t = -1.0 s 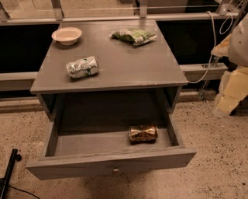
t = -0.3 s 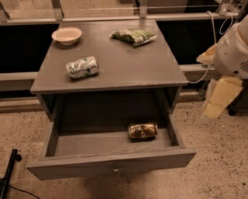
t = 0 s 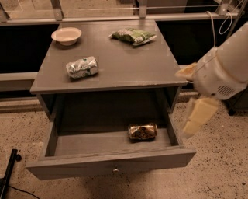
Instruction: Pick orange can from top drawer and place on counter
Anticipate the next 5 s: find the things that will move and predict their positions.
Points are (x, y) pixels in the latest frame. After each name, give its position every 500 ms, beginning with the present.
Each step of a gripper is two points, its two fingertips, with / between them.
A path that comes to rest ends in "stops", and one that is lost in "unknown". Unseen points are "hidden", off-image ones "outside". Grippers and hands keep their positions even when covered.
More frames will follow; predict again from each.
orange can: (143, 132) (143, 133) (143, 131) (143, 133) (143, 133) (143, 132) (143, 133) (143, 132) (142, 131) (141, 125) (140, 119)
robot gripper: (184, 136)/(176, 74) (152, 157)/(147, 98) (153, 154)/(146, 100) (150, 151)/(142, 108) (148, 144)/(143, 118) (148, 140)/(145, 123) (150, 140)/(146, 124) (149, 140)/(147, 123) (148, 141)/(146, 123) (148, 137)/(145, 117) (148, 132)/(144, 111)

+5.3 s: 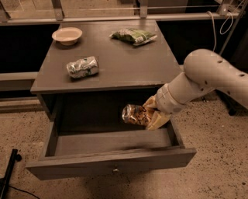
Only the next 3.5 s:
orange can: (139, 115) (142, 100) (143, 85) (144, 73) (144, 68) (143, 66) stops
robot gripper: (148, 129)/(144, 107) (152, 114)/(148, 91) (154, 98)/(152, 76) (153, 86)/(152, 65) (152, 81)/(152, 61) (152, 79)/(152, 59) (152, 79)/(152, 59) (153, 86)/(152, 51)

